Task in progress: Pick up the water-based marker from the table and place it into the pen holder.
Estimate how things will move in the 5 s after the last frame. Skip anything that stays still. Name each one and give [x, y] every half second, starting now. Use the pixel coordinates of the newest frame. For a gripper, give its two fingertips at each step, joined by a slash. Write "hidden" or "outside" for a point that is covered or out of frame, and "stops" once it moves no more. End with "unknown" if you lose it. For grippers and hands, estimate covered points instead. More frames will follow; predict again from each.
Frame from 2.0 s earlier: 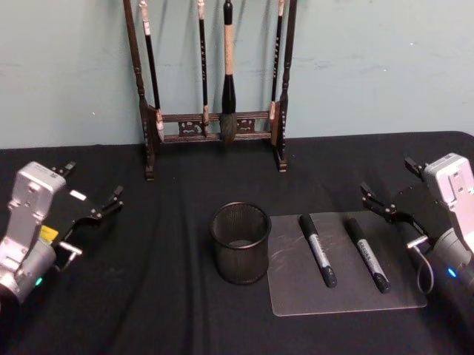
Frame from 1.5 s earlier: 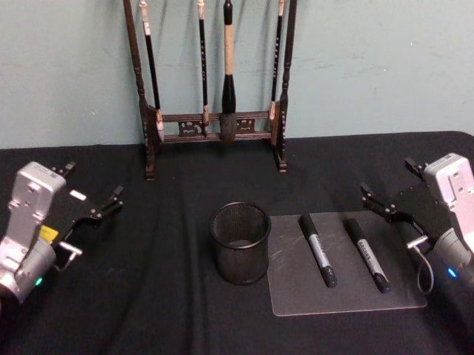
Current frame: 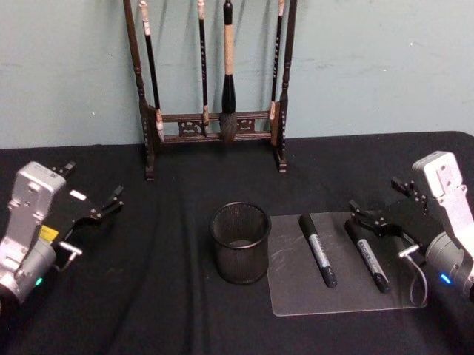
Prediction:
black marker with silver label: [367, 255] [367, 255] [367, 255] [367, 255] [367, 255] [366, 255] [364, 239] [357, 196] [328, 164] [278, 164] [248, 172]
robot's right gripper: [356, 205]/[396, 183] [346, 235]/[386, 216] [346, 252]/[385, 234] [344, 257]/[383, 239] [344, 258]/[382, 240] [355, 252]/[370, 245] [358, 248]/[366, 244] [357, 192]/[365, 188] [325, 155]/[332, 149] [268, 158]/[273, 151] [236, 177]/[241, 169]

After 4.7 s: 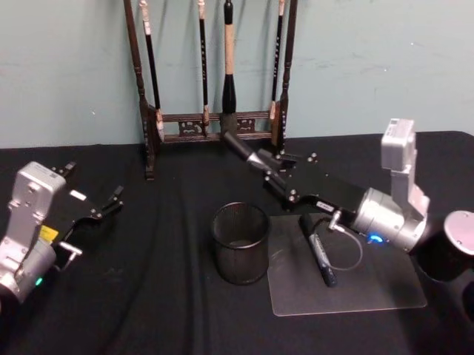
black marker with silver label: [258, 163] [242, 178] [225, 193] [228, 206] [231, 219] [234, 232] stops
robot's right gripper: [254, 165]/[259, 157] [227, 186]/[231, 178] [222, 195]/[226, 187] [221, 201]/[225, 194] [216, 206]/[227, 188] [211, 216]/[233, 180] [214, 210]/[236, 175] [247, 194]/[273, 161] [279, 210]/[309, 184] [292, 233]/[324, 211] [293, 243]/[324, 221]

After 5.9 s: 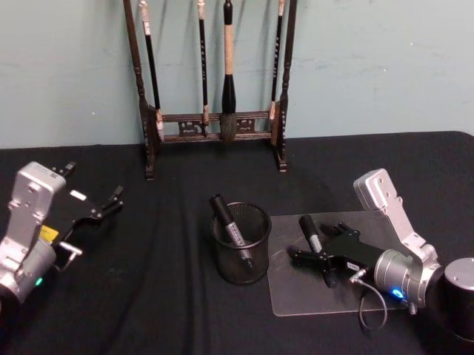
black marker with silver label: [318, 251] [315, 251] [317, 246] [313, 237] [302, 208] [292, 180] [269, 169] [245, 167] [225, 172] [218, 180] [221, 185]
robot's right gripper: [294, 251]/[325, 229] [302, 244]/[316, 234] [306, 242]/[313, 236] [301, 232]/[308, 227] [295, 196]/[303, 190] [281, 171]/[288, 165] [256, 164]/[262, 157] [232, 162]/[238, 155] [210, 168]/[216, 160] [205, 179]/[210, 172] [209, 182]/[215, 175]

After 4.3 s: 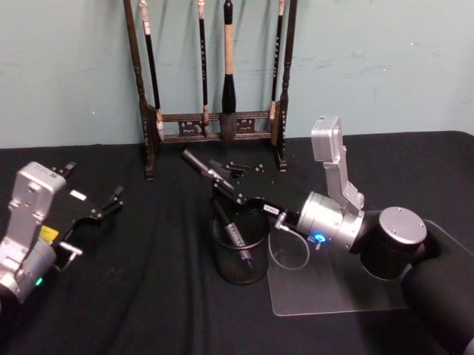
black marker with silver label: [217, 177] [220, 183] [227, 216] [231, 237] stops
robot's right gripper: [205, 175]/[210, 168] [207, 182]/[213, 175] [208, 182]/[215, 175] [201, 189]/[220, 167] [199, 192]/[224, 163] [234, 175]/[262, 149] [285, 183]/[318, 163] [300, 202]/[333, 184] [302, 209]/[335, 193] stops

